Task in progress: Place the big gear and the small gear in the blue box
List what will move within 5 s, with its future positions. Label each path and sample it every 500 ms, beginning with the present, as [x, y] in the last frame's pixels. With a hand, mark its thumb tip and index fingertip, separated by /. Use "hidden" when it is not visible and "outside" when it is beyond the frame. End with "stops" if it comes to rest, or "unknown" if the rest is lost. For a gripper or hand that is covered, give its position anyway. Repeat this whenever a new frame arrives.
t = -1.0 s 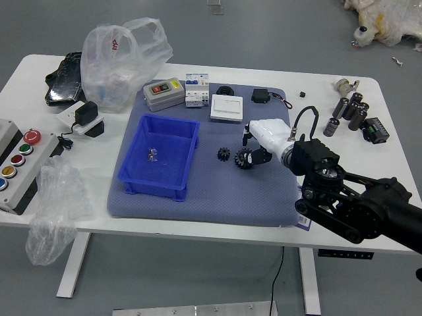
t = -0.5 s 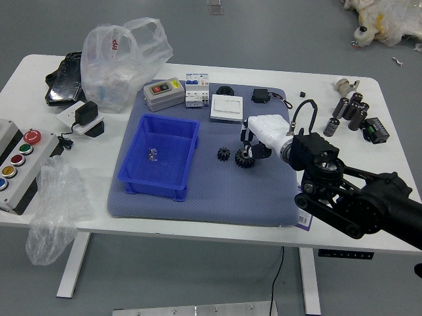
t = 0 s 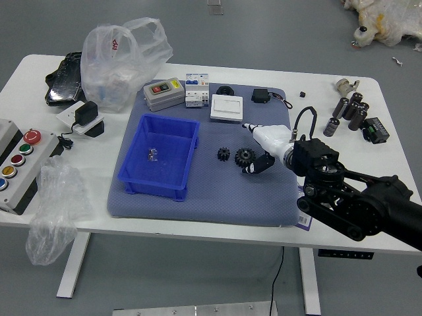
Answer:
big black gear: [245, 157] [244, 158] [230, 157] [202, 144] [181, 168] [178, 177] stops
white and black robot hand: [243, 171]/[243, 126] [239, 173]/[241, 142] [226, 166]/[230, 146] [200, 155]/[200, 132] [178, 165]/[170, 133] [189, 141]/[184, 103] [215, 150]/[215, 118] [213, 166]/[216, 137] [221, 160]/[218, 145] [227, 149]/[222, 140] [228, 142]/[223, 135]

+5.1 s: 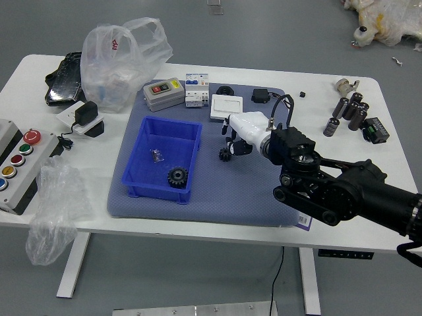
small black gear: [226, 154] [226, 154] [226, 154] [228, 138] [206, 140] [174, 160] [172, 172] stops
white and black robot hand: [228, 141]/[224, 134] [221, 160]/[220, 130] [222, 163]/[221, 143] [227, 146]/[224, 132] [207, 150]/[201, 133] [177, 170]/[168, 150] [176, 174]/[164, 154] [185, 155]/[175, 132] [226, 111]/[222, 92] [264, 109]/[260, 95] [296, 109]/[286, 112]

